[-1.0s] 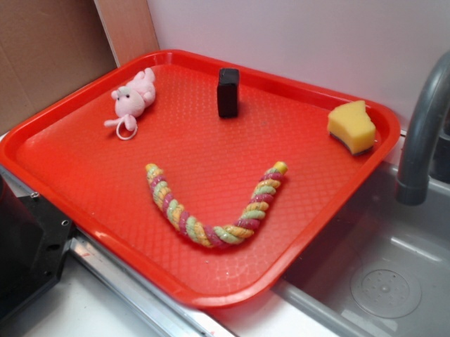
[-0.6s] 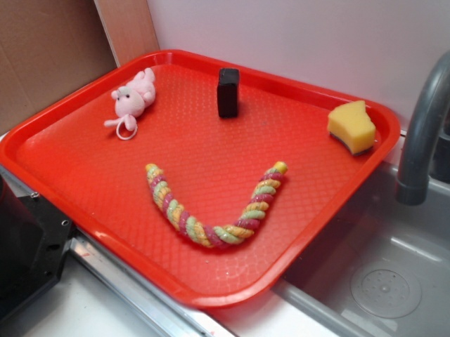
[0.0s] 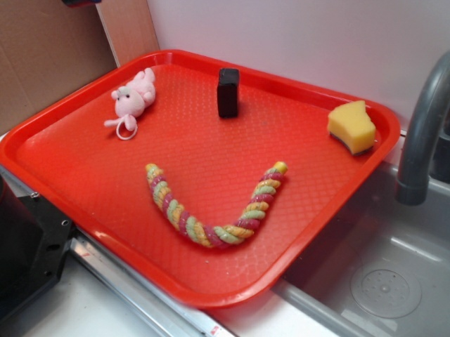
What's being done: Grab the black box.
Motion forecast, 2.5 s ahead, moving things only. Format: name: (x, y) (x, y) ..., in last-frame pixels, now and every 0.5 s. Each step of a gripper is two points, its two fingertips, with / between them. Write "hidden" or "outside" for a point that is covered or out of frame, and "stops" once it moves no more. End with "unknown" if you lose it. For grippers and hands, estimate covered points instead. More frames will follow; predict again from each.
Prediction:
robot's right gripper: outside outside (177, 62)/(232, 49) (206, 70)/(258, 66) (206, 80)/(256, 82) (212, 103)/(243, 106)

